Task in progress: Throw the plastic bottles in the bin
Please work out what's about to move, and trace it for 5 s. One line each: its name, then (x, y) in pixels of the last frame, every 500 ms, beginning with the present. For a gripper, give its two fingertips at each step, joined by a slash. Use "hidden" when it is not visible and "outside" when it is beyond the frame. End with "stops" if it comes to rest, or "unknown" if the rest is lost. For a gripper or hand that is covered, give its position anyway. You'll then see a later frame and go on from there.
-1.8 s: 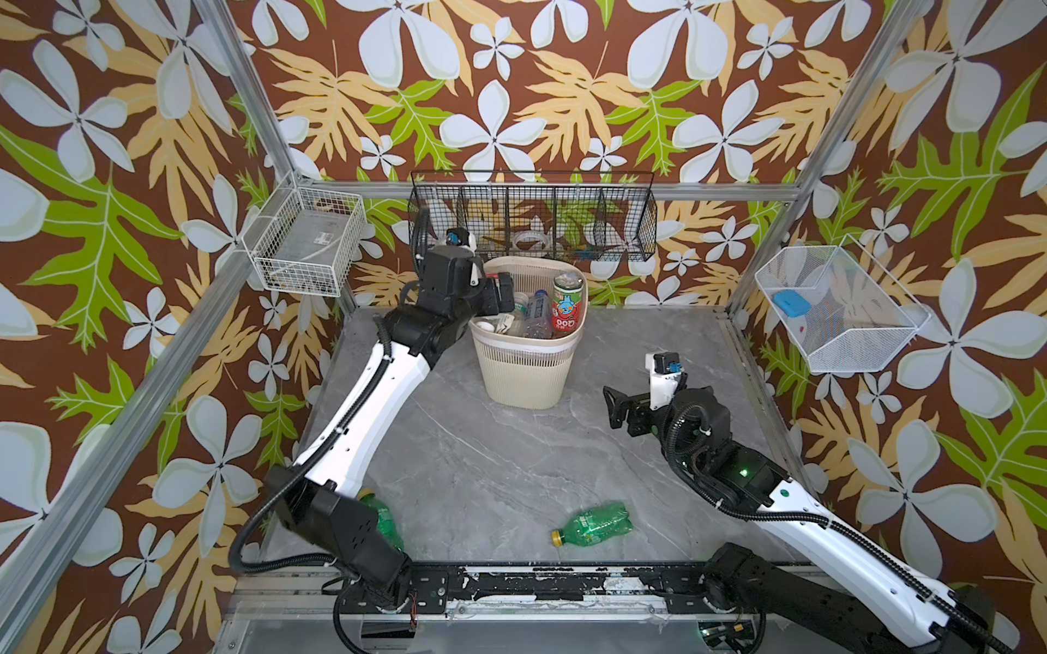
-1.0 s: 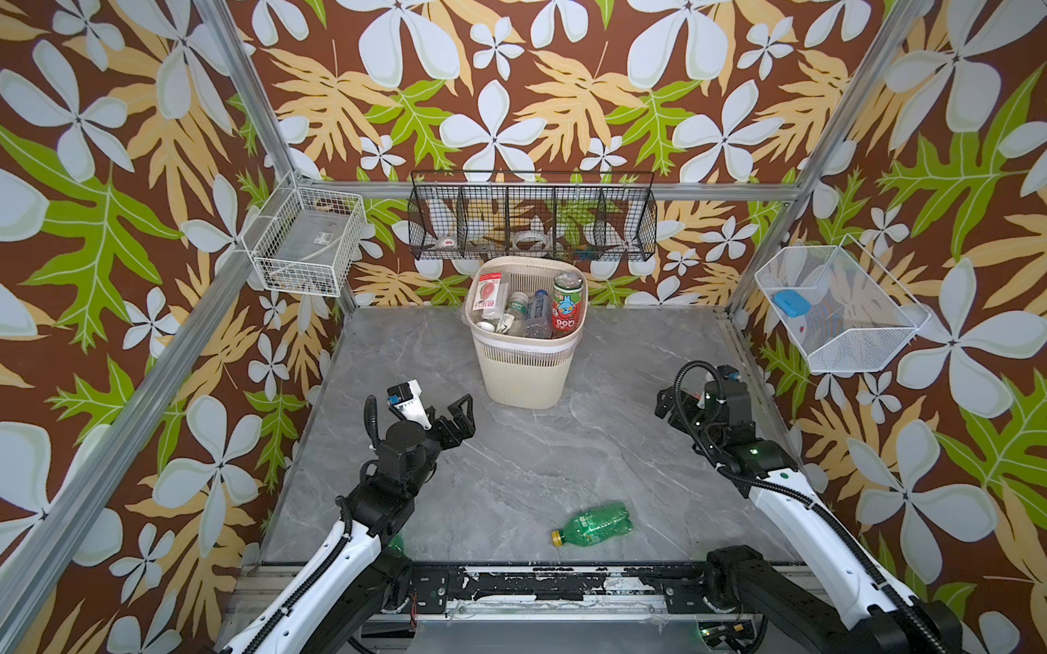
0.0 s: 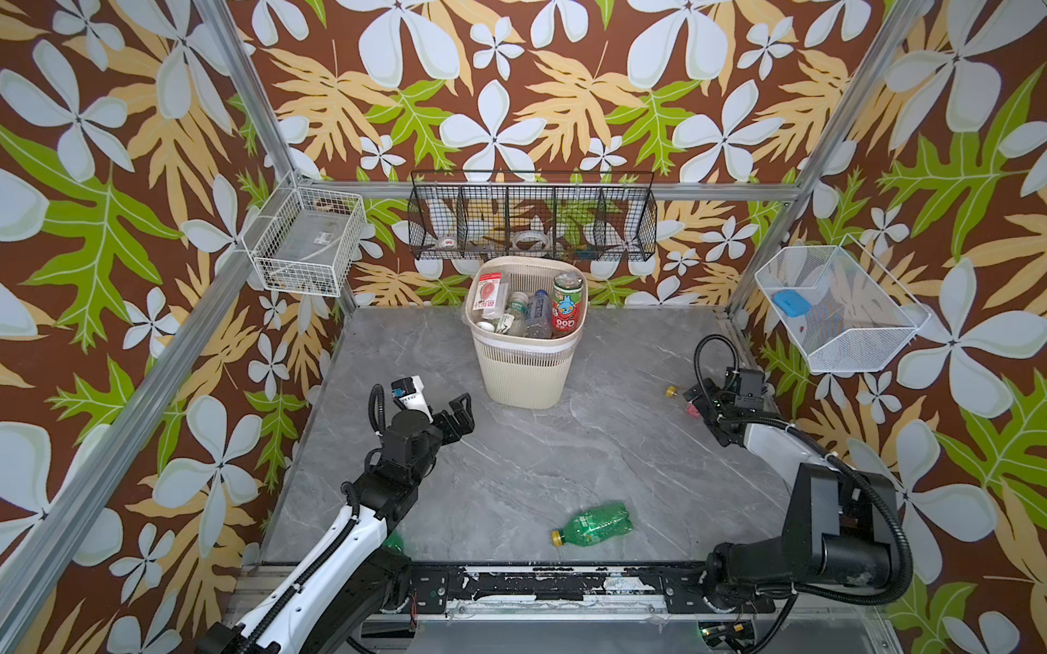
clear bottle with red label: (703, 407) (706, 403) (691, 381) (660, 347) (570, 285) (537, 274) (538, 294) stops
robot's left gripper: (431, 408)/(468, 396) (430, 410)/(468, 399) (430, 412)/(467, 400) (428, 426)/(464, 412) (425, 436)/(460, 419) (423, 436)/(458, 420) (426, 433)/(461, 417) (449, 431)/(482, 421) (511, 461)/(545, 472) (562, 512)/(598, 542) (580, 512)/(618, 546)
robot's right gripper: (692, 392)/(716, 425) (688, 391)/(713, 420) (681, 392)/(697, 408) (644, 355)/(665, 364) (553, 291)/(578, 290) (526, 289)/(551, 284) (527, 281)/(566, 276) (588, 322)/(630, 319) (640, 366)/(675, 378) stops

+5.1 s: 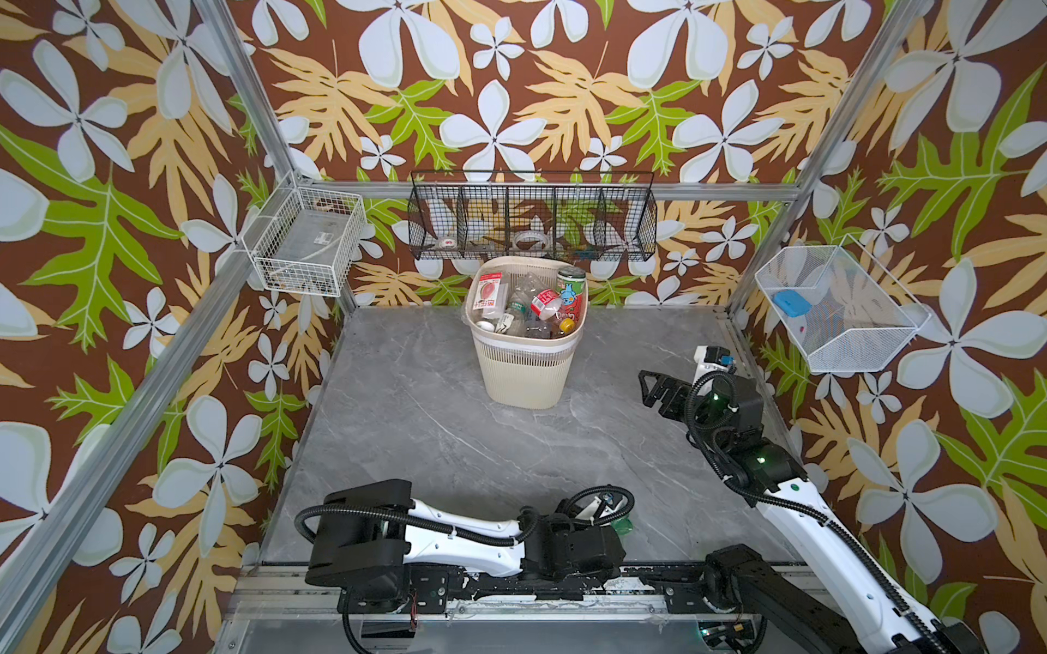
green bottle with yellow cap: (594, 525) (593, 521) (582, 510) (546, 460) (511, 372) (515, 287) (527, 284) (523, 320) stops
robot's left gripper: (582, 513)/(618, 547) (577, 504)/(609, 530) (578, 499)/(594, 510) (541, 445)/(559, 450) (492, 367)/(512, 369) (515, 256)/(537, 258) (508, 262)/(540, 265) (468, 274)/(516, 275) (391, 405)/(435, 395) (368, 429)/(413, 413) (377, 406)/(419, 394)
robot's right gripper: (641, 374)/(674, 385) (640, 374)/(674, 386) (640, 375)/(674, 387) (637, 374)/(670, 386) (635, 373)/(667, 385) (637, 371)/(670, 383) (637, 370)/(670, 382) (636, 369)/(670, 380) (646, 382)/(685, 391) (680, 407)/(727, 417) (677, 400)/(721, 407)

